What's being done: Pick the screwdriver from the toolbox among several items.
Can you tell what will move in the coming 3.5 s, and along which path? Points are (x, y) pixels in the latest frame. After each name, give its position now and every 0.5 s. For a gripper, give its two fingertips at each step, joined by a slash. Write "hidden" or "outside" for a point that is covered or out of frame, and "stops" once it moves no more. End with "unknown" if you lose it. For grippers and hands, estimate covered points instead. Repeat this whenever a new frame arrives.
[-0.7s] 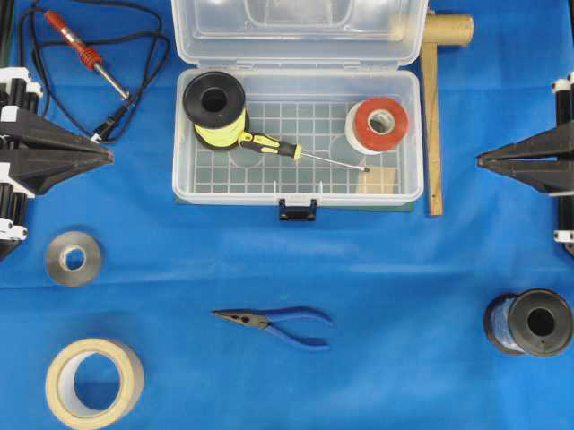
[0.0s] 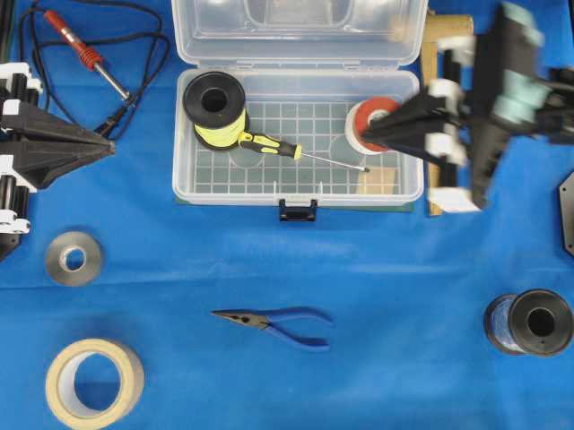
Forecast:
yellow and black screwdriver: (301, 152) (301, 152) (301, 153) (302, 155) (331, 133) hidden hidden (292, 288)
robot's left gripper: (106, 145)/(106, 151) (105, 137)/(105, 143) (105, 136)/(105, 142) (107, 138)/(106, 145) (107, 138)/(107, 144) (107, 134)/(107, 140) (107, 130)/(107, 136) (98, 127)/(98, 133)
robot's right gripper: (365, 141)/(366, 130) (281, 145)/(305, 101) (270, 163)/(294, 126) (278, 154)/(288, 139) (299, 135)/(311, 116) (261, 277)/(266, 254) (250, 289)/(255, 269) (258, 301)/(273, 251)

